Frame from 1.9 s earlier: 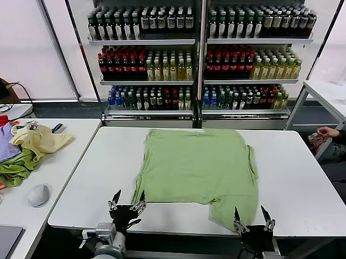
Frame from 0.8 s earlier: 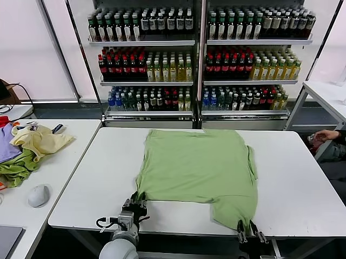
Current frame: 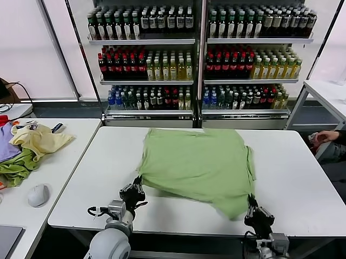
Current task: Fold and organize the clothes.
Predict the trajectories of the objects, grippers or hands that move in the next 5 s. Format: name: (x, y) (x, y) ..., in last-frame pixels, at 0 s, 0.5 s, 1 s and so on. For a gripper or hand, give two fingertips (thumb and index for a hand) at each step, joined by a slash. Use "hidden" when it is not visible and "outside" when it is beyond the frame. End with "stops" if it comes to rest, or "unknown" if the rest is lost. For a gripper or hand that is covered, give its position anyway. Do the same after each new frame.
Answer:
light green shirt: (198, 166) (198, 154) (197, 152) (197, 152) (197, 153) (197, 153) (196, 153) (197, 158) (199, 171) (201, 183) (200, 184)
human hand (holding controller) on the right: outside (340, 101)/(345, 105) (337, 105)/(344, 103) (337, 109)/(343, 107) (336, 114)/(343, 111) (335, 116)/(342, 113) outside outside outside outside outside
robot's left gripper: (139, 175)/(141, 175) (142, 159)/(143, 159) (143, 155)/(144, 155) (133, 154)/(144, 157) (132, 162)/(151, 166) (139, 164)/(150, 166) (143, 165)/(145, 166) (144, 169)/(146, 169) (146, 185)/(147, 185) (140, 205)/(142, 206) (125, 193)/(138, 196)
robot's right gripper: (251, 184)/(249, 184) (249, 157)/(248, 157) (242, 148)/(240, 149) (248, 152)/(236, 154) (260, 173)/(239, 173) (253, 177)/(241, 177) (249, 176)/(247, 176) (254, 177)/(252, 177) (262, 191)/(260, 191) (268, 207)/(261, 208) (270, 185)/(249, 189)

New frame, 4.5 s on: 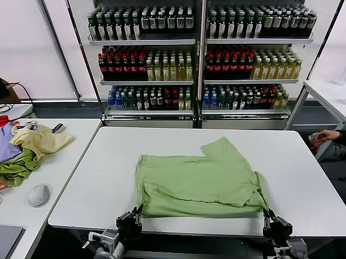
light green shirt: (201, 183) (200, 184) (199, 185) (198, 185) (199, 185) (199, 186) (199, 185) (198, 184) (201, 192) (201, 195) (201, 195)
human hand (holding controller) on the right: outside outside outside (328, 107)/(335, 105) (330, 110)/(337, 108) (333, 112)/(340, 110) (337, 105)/(344, 103) outside outside outside outside
robot's left gripper: (140, 205)/(142, 206) (125, 193)/(138, 196) (124, 167)/(144, 168) (132, 156)/(150, 157) (135, 159)/(152, 160) (143, 160)/(151, 161) (144, 157)/(145, 157) (143, 157)/(144, 157) (144, 176)/(145, 176) (142, 180)/(147, 180) (129, 184)/(146, 184)
robot's right gripper: (268, 207)/(261, 208) (270, 185)/(249, 189) (250, 156)/(230, 159) (238, 139)/(220, 142) (235, 140)/(220, 143) (229, 147)/(223, 147) (229, 144)/(228, 144) (241, 140)/(240, 140) (252, 164)/(251, 164) (255, 177)/(248, 177) (262, 177)/(242, 179)

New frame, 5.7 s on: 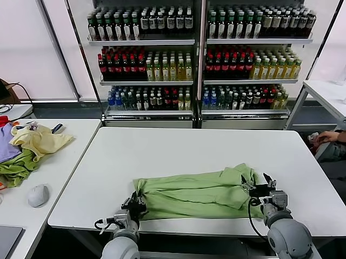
light green shirt: (201, 195) (175, 192) (161, 188) (171, 188) (181, 189) (181, 192) (181, 192) (178, 191) (176, 191) (164, 188) (116, 175)
human hand (holding controller) on the right: outside (327, 81)/(318, 103) outside outside outside outside (337, 124)/(342, 123) (334, 118)/(338, 121) (331, 112)/(334, 120) (326, 99)/(325, 112) (316, 77)/(310, 92)
robot's left gripper: (137, 194)/(140, 194) (118, 183)/(119, 183) (102, 161)/(103, 161) (146, 154)/(147, 154) (183, 160)/(185, 159) (191, 166)/(202, 162) (146, 176)/(164, 172) (140, 187)/(158, 186) (149, 188)/(156, 187) (139, 177)/(140, 176) (84, 152)/(85, 151)
robot's right gripper: (263, 174)/(242, 176) (265, 171)/(243, 173) (264, 171)/(242, 173) (261, 170)/(239, 172) (261, 168)/(239, 170) (260, 169)/(238, 170) (258, 168)/(237, 170) (259, 168)/(237, 170) (259, 167)/(237, 169) (258, 166)/(237, 168) (259, 163)/(237, 165)

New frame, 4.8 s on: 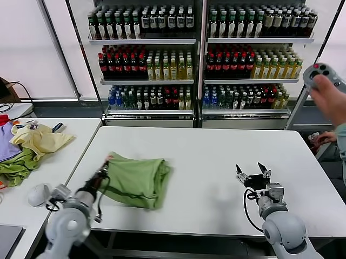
light green shirt: (134, 181) (90, 166) (144, 165) (156, 166) (168, 168) (172, 168) (177, 165) (193, 157) (205, 154) (208, 154) (208, 154)
robot's left gripper: (110, 165)/(111, 164) (85, 140)/(86, 139) (164, 150)/(165, 150) (203, 157)/(211, 159) (173, 153)/(193, 156) (136, 162)/(158, 162) (130, 168)/(152, 167) (132, 169)/(153, 169) (136, 169)/(158, 169) (137, 168)/(159, 169) (134, 172)/(157, 173)
robot's right gripper: (258, 164)/(236, 166) (259, 163)/(237, 165) (259, 162)/(237, 164) (258, 160)/(237, 162) (233, 160)/(213, 162) (209, 164)/(191, 164) (203, 163)/(194, 163) (217, 150)/(216, 150) (232, 137)/(226, 139) (251, 144)/(232, 148) (265, 162)/(242, 163)

